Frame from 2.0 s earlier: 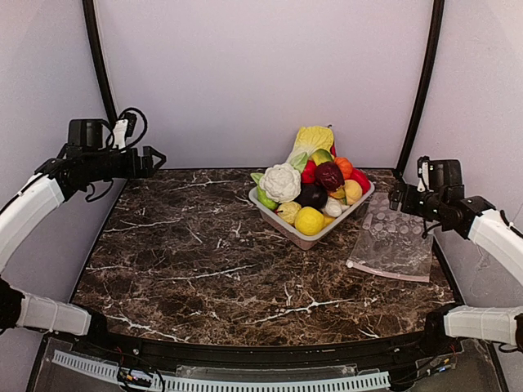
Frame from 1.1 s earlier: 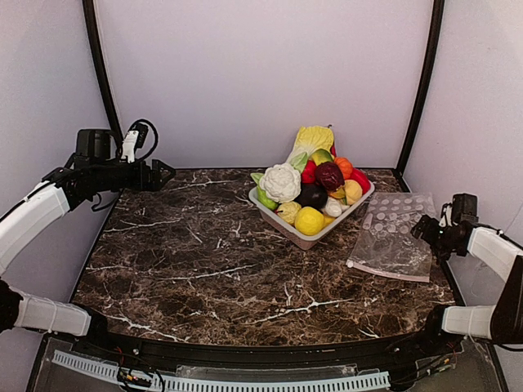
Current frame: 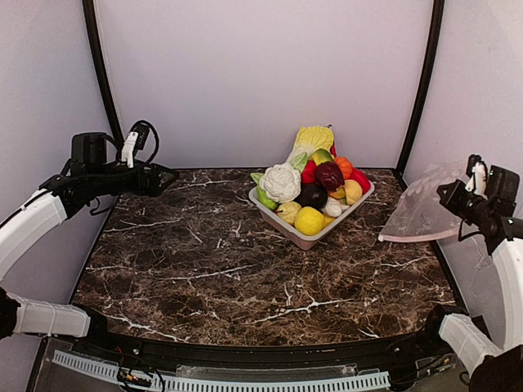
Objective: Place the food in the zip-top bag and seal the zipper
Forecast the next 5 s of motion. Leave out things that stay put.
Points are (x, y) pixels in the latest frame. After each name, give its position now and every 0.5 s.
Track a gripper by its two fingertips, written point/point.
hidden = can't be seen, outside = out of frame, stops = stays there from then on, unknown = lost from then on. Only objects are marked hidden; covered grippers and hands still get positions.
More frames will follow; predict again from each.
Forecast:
clear zip-top bag: (427, 207) (399, 156) (355, 148) (306, 152) (282, 151) (277, 151) (270, 160) (237, 182) (175, 238) (180, 232) (182, 241)
left gripper: (179, 175)/(178, 172) (205, 188)/(203, 184) (227, 196)/(225, 190) (237, 201)/(236, 196) (235, 209)/(234, 204) (233, 212)/(233, 209) (229, 212)/(229, 211) (197, 209)/(196, 208) (161, 195)/(161, 194) (184, 193)/(183, 191) (192, 197)/(191, 196)
right gripper: (437, 192)/(437, 189) (424, 146)/(425, 143) (392, 130)/(393, 127) (343, 126)/(344, 123) (318, 123)/(319, 119) (313, 121)/(314, 118) (304, 127)/(305, 124) (276, 140)/(279, 135) (263, 151)/(278, 138) (223, 210)/(232, 204) (200, 208)/(208, 199)

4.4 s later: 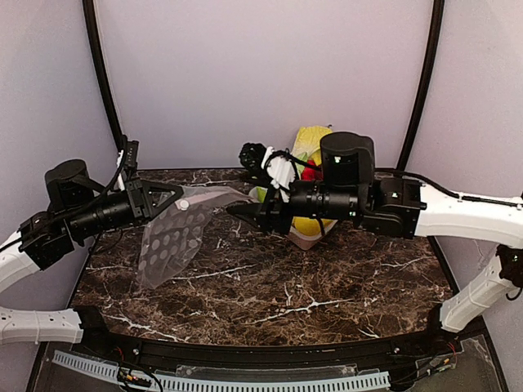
clear zip-top bag: (180, 230) (182, 240) (182, 242) (181, 242) (180, 242) (176, 239) (183, 236) (194, 246) (199, 250) (200, 252) (200, 255)
left gripper: (183, 192)/(182, 190) (191, 197)/(190, 195) (191, 196)/(190, 194) (190, 195)/(189, 193) (189, 193)/(188, 191) (188, 189)/(187, 185) (180, 174)/(178, 164) (209, 197)/(204, 176) (223, 204)/(218, 185) (229, 201)/(226, 191) (230, 196)/(229, 194)
right gripper: (226, 210)/(235, 204) (203, 209)/(211, 199) (193, 207)/(198, 197) (188, 204)/(192, 197) (188, 201)/(190, 197) (187, 200)/(188, 197) (201, 189)/(202, 186) (220, 189)/(220, 186) (230, 190)/(230, 187) (234, 192)/(234, 189) (234, 193)/(234, 191)

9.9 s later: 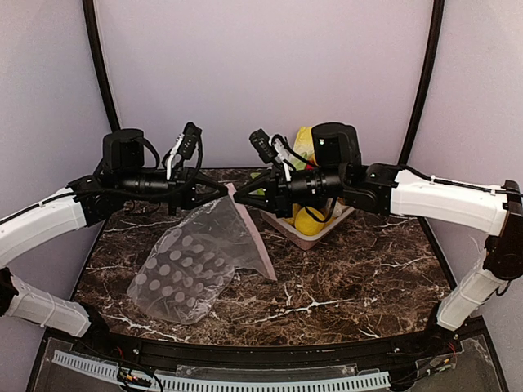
clear zip-top bag: (199, 258) (197, 254) (196, 249) (194, 245) (191, 239) (188, 228) (185, 223) (183, 216) (179, 214) (177, 215) (177, 210)
left gripper: (228, 192)/(228, 189) (221, 186)/(221, 183) (214, 180)/(214, 177) (208, 173)/(207, 171) (201, 167)/(200, 164) (194, 159)/(193, 156) (189, 151)/(188, 148) (187, 140)/(186, 137) (186, 134)/(186, 132) (186, 133)/(186, 131) (182, 128)/(181, 125)
right gripper: (234, 198)/(234, 196) (235, 201)/(235, 199) (236, 204)/(236, 202) (238, 207)/(238, 205) (237, 211)/(237, 208) (237, 210)/(237, 207) (235, 201)/(235, 199) (236, 191)/(236, 189) (242, 209)/(242, 206) (247, 222)/(247, 219) (256, 237)/(256, 232)

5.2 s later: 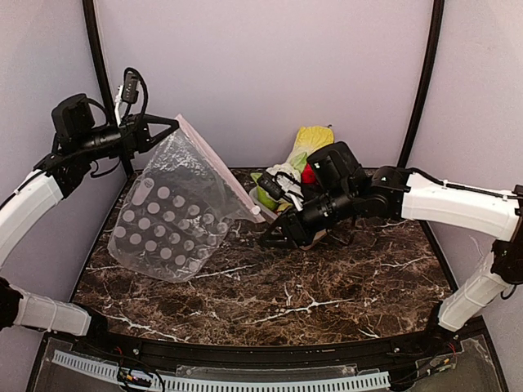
clear zip-top bag: (177, 207) (181, 220) (185, 228) (186, 234) (186, 234) (191, 235) (194, 231) (198, 227) (201, 225) (204, 219) (204, 209)
left gripper: (179, 125)/(178, 122) (188, 158)/(187, 156) (195, 168)/(194, 166) (198, 171)/(197, 169) (198, 173)/(198, 169) (201, 177)/(203, 164) (208, 182)/(208, 173) (214, 187)/(213, 181) (220, 196)/(219, 194) (218, 204)/(217, 202) (200, 197)/(199, 195)
right gripper: (261, 244)/(261, 238) (262, 222)/(263, 216) (245, 224)/(244, 219) (237, 219)/(236, 216) (232, 219)/(231, 215) (228, 217)/(228, 214) (226, 215)/(226, 213) (224, 213)/(224, 211) (223, 211)/(223, 208) (226, 207)/(226, 205) (234, 204)/(234, 202)

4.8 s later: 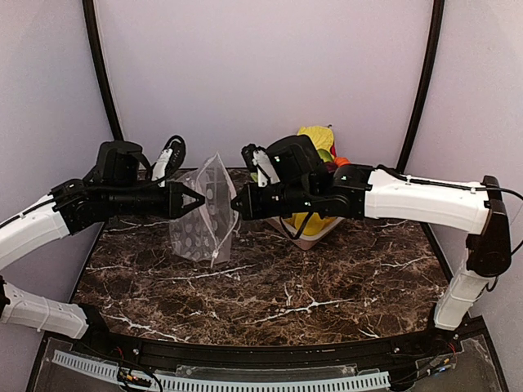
clear zip-top bag: (204, 211) (204, 205) (202, 195) (196, 193) stops
left gripper: (205, 201)/(204, 199) (188, 188)/(188, 186) (188, 181)/(187, 179) (185, 184)/(184, 181) (183, 186)/(182, 184) stops
right gripper: (231, 205)/(231, 203) (239, 203)/(239, 201) (233, 199)/(237, 193) (266, 186)/(266, 177) (275, 184)/(271, 169) (276, 186)/(272, 168) (278, 188)/(274, 169) (281, 187)/(277, 170) (283, 184)/(281, 171) (285, 181)/(283, 170) (287, 174)/(285, 164)

